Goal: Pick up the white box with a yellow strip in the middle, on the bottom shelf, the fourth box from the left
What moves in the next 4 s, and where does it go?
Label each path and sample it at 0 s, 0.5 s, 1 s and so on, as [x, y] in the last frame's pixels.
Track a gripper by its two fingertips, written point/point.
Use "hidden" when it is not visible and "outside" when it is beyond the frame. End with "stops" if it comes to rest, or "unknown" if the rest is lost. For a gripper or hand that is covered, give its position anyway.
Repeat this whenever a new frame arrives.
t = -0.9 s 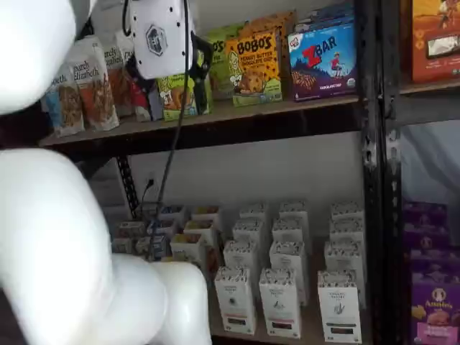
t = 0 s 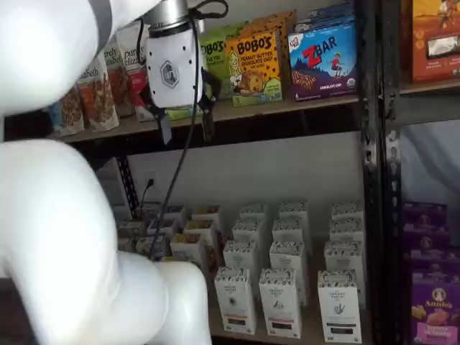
gripper: [168, 133]/[208, 131] [174, 159]/[210, 157] [175, 184]/[208, 182] [180, 204]/[211, 200] [182, 221]/[211, 218] [183, 235]/[211, 233] [184, 254]/[211, 253] [195, 266]/[220, 265] [205, 272]/[229, 271]

